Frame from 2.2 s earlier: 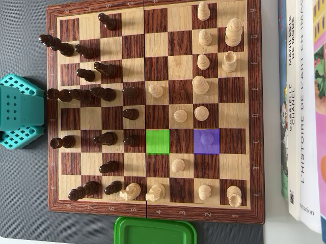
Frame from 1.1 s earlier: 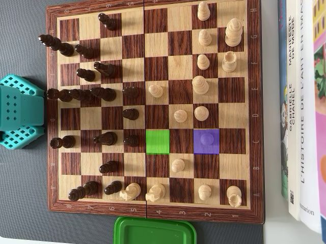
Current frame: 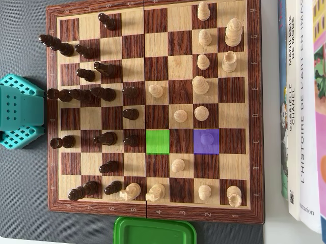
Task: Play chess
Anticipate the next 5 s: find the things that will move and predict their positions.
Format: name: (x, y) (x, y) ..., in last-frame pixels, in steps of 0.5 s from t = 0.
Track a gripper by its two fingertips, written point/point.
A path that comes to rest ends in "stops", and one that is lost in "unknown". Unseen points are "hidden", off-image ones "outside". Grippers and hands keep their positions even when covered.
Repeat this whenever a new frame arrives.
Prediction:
gripper: outside outside outside outside (58, 84)/(57, 96) (101, 102)/(101, 112) (145, 132)/(145, 141) (180, 137)/(179, 145) (201, 140)/(201, 148) (214, 142)/(214, 150) (218, 134)/(218, 142)

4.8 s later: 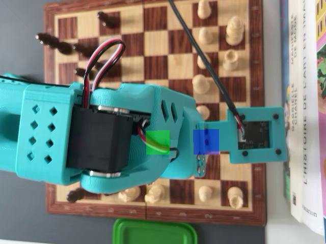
gripper: (218, 138)/(218, 146) (218, 134)/(218, 142) (217, 134)/(217, 142) (220, 136)/(220, 143) (219, 142)/(219, 150) (219, 142)/(219, 150) (219, 142)/(219, 144) (221, 144)/(221, 145) (196, 142)/(196, 144) (167, 141)/(167, 143) (155, 139)/(155, 140)

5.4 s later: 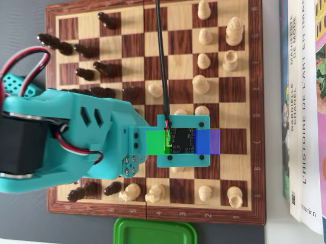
gripper: (159, 140)/(159, 141) (164, 145)/(163, 146) (164, 145)/(163, 146) (164, 144)/(163, 153) (165, 146)/(164, 155) (153, 145)/(152, 156) (164, 125)/(163, 139) (148, 90)/(146, 109) (10, 55)/(4, 79) outside outside

